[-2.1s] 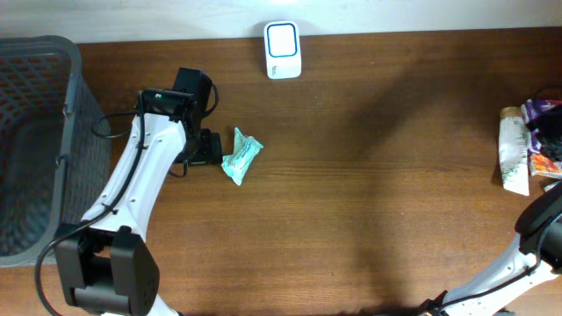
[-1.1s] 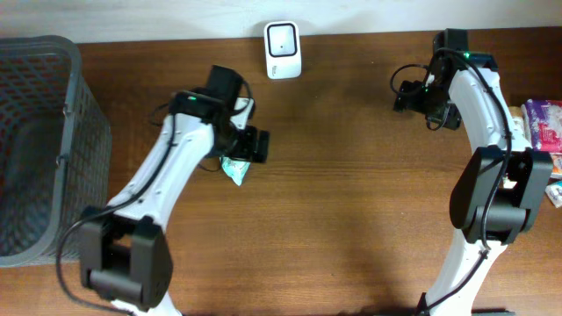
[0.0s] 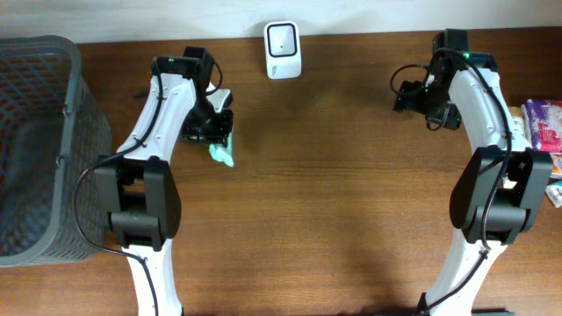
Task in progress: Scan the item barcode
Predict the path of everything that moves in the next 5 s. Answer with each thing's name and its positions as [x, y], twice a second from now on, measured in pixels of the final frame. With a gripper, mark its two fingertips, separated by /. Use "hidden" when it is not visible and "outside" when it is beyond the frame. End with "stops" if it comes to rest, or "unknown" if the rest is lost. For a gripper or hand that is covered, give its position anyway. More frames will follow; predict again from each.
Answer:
teal wipes packet: [222, 147] [262, 170] [281, 178] [284, 178] [287, 178] [289, 171] [303, 167] stops
robot's left gripper: [224, 148]/[228, 148] [258, 175]/[284, 188] [264, 150]/[264, 150] [284, 180]/[284, 180] [300, 178]/[300, 178] [278, 162]/[278, 162] [285, 163]/[285, 163] [299, 161]/[299, 161] [302, 158]/[302, 158] [255, 91]/[302, 98] [187, 134]/[231, 133]
robot's right gripper: [399, 110]/[436, 123] [399, 110]/[436, 123] [399, 110]/[436, 123] [399, 110]/[436, 123] [399, 110]/[436, 123] [399, 110]/[436, 123] [399, 110]/[436, 123] [399, 110]/[436, 123] [399, 110]/[436, 123] [399, 110]/[436, 123] [389, 106]/[424, 121]

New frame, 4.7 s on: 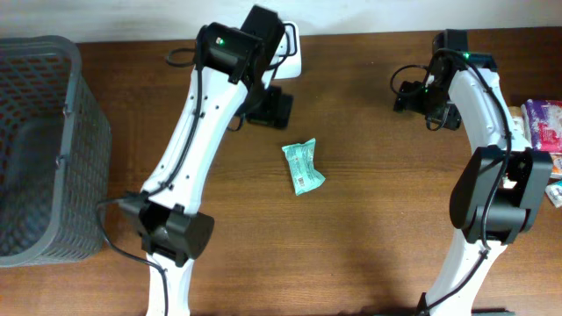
teal wipes packet: [303, 167] [303, 167] [303, 167] [300, 167] [301, 160] [306, 150] [304, 150] [295, 113] [297, 89] [342, 118] [383, 148]
robot's left gripper: [233, 116]/[280, 123] [179, 135]/[223, 132] [175, 129]/[219, 126] stops
robot's right gripper: [399, 110]/[436, 123] [364, 101]/[392, 122] [301, 151]/[335, 153] [292, 165]/[310, 166] [294, 151]/[294, 151] [311, 128]/[341, 132] [301, 149]/[301, 149] [290, 70]/[290, 70] [285, 82]/[285, 82] [286, 84]/[286, 84] [390, 133]/[390, 133]

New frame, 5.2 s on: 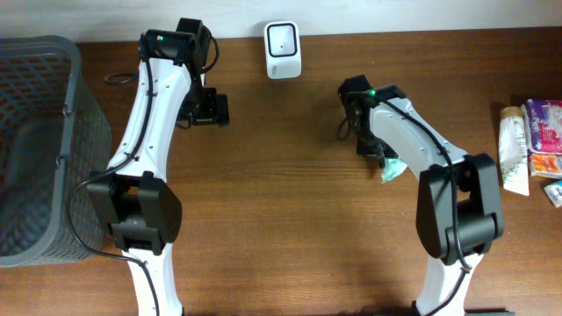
teal wipes packet: [392, 162] [383, 163] [374, 164] [362, 145] [329, 54] [284, 14] [286, 28] [384, 71] [518, 129] [532, 156] [546, 183]
robot's right gripper: [391, 152]/[394, 152] [338, 168]/[352, 168] [359, 151]/[382, 148] [363, 167]/[368, 168] [331, 45]/[332, 46] [285, 28]/[287, 28] [289, 33]/[290, 33] [397, 32]/[398, 32] outside [539, 141]/[560, 168] [437, 203]/[490, 220]

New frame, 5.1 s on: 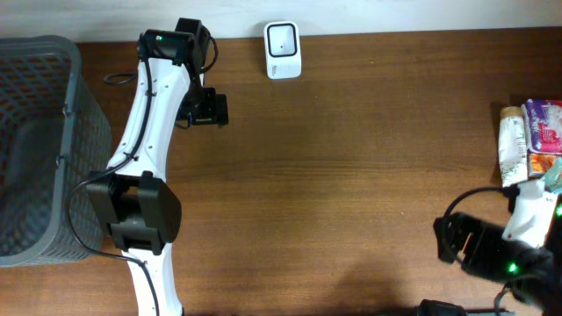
robot's left gripper: [174, 130]/[218, 126] [174, 130]/[218, 126] [174, 130]/[218, 126] [174, 130]/[218, 126] [174, 130]/[218, 126] [174, 130]/[218, 126] [174, 130]/[218, 126] [159, 150]/[207, 142] [160, 208]/[205, 201] [155, 193]/[199, 191] [149, 201]/[194, 199]
robot's right gripper: [432, 223]/[484, 240] [426, 230]/[478, 243] [389, 199]/[436, 185] [387, 192]/[434, 180] [395, 191]/[440, 189] stops

